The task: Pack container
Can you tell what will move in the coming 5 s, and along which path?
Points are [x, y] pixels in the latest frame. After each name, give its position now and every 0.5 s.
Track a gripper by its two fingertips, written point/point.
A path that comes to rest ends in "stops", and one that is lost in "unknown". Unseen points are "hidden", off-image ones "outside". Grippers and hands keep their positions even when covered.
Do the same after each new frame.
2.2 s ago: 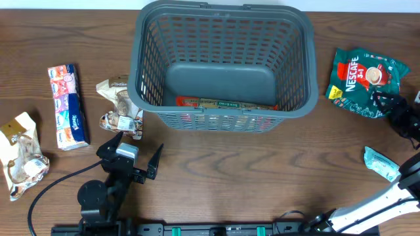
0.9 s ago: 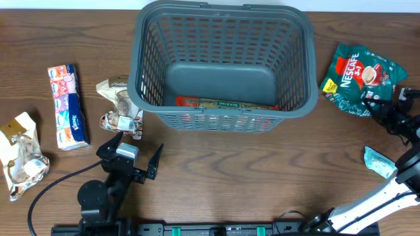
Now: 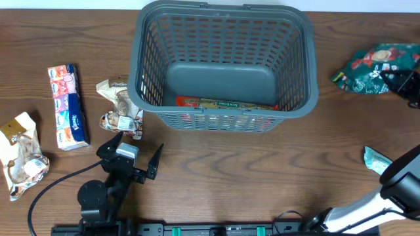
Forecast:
green Nescafe coffee bag: [379, 68] [381, 35] [384, 20] [331, 25] [308, 38] [285, 50] [262, 63] [262, 69] [261, 75] [260, 80] [260, 80]
robot's right gripper: [385, 71]/[385, 71] [396, 39]/[396, 39] outside [340, 29]/[340, 29] [279, 53]/[279, 53] [261, 68]/[261, 68] [264, 72]/[264, 72] [251, 77]/[280, 66] [261, 51]/[293, 40] [361, 64]/[405, 74] [392, 99]/outside

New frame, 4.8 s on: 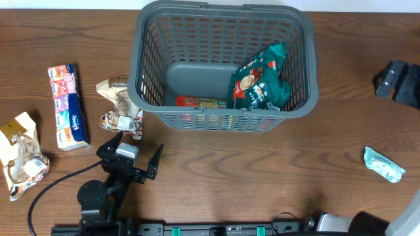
small light teal packet: [384, 165] [384, 165] hidden hidden hidden [384, 165] [383, 166] [381, 167] [390, 143] [401, 95] [368, 25]
robot's right gripper: [381, 84]/outside [390, 123]/outside [348, 151]/[372, 181] [367, 154]/[376, 188] [379, 165]/[373, 197] [390, 165]/[383, 196] [386, 160]/[380, 186] [386, 168]/[386, 168] [390, 152]/[390, 152] [413, 87]/[413, 87] [366, 12]/[366, 12]

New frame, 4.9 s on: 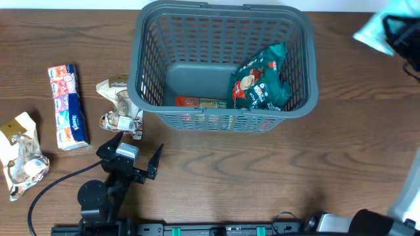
small light teal packet: [388, 26] [291, 25] [274, 42] [258, 54] [207, 73] [186, 81] stops
robot's right gripper: [383, 18]/[383, 18] [286, 30]/[286, 30] [269, 46]/[269, 46] [256, 50]/[271, 50] [250, 47]/[282, 47] [341, 17]/[385, 26] [360, 57]/[409, 68] [351, 105]/[406, 105] [350, 126]/[406, 124] stops

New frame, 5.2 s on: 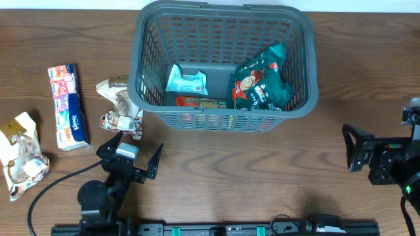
robot's left gripper: [123, 132]/[157, 143] [80, 139]/[114, 127] [76, 156]/[104, 136] [25, 155]/[66, 127] [36, 117]/[77, 98] [37, 119]/[80, 104] [24, 136]/[62, 115] [37, 124]/[73, 112] [43, 122]/[76, 112] [44, 106]/[76, 97] [59, 118]/[86, 104]

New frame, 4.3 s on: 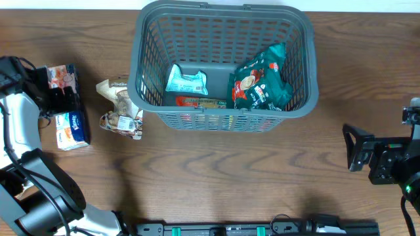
Kleenex tissue multipack: [68, 106] [68, 105] [67, 103] [63, 96] [46, 67] [57, 40] [136, 33] [187, 38] [198, 39] [195, 41] [204, 53]
robot's left gripper: [40, 109]/[73, 101] [56, 116]/[84, 104] [67, 112]/[77, 106] [69, 109]/[74, 106] [47, 87]/[53, 84] [62, 26]/[69, 25] [140, 22]/[146, 26] [183, 32]/[188, 39] [195, 39]/[199, 44] [193, 45]/[196, 50] [202, 57]/[205, 61]

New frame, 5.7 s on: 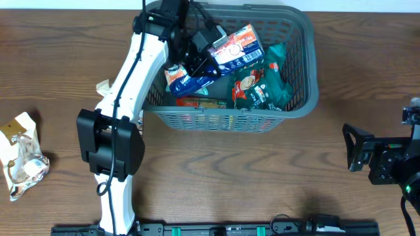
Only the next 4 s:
Kleenex tissue multipack: [214, 61] [210, 68] [207, 76] stops
robot's left gripper: [212, 64]/[215, 68] [206, 56]/[222, 77] [204, 14]/[226, 40] [85, 8]/[131, 13] [31, 74]/[72, 58] [71, 84]/[106, 78] [101, 108]/[130, 104] [102, 102]/[130, 98] [109, 110]/[132, 105]

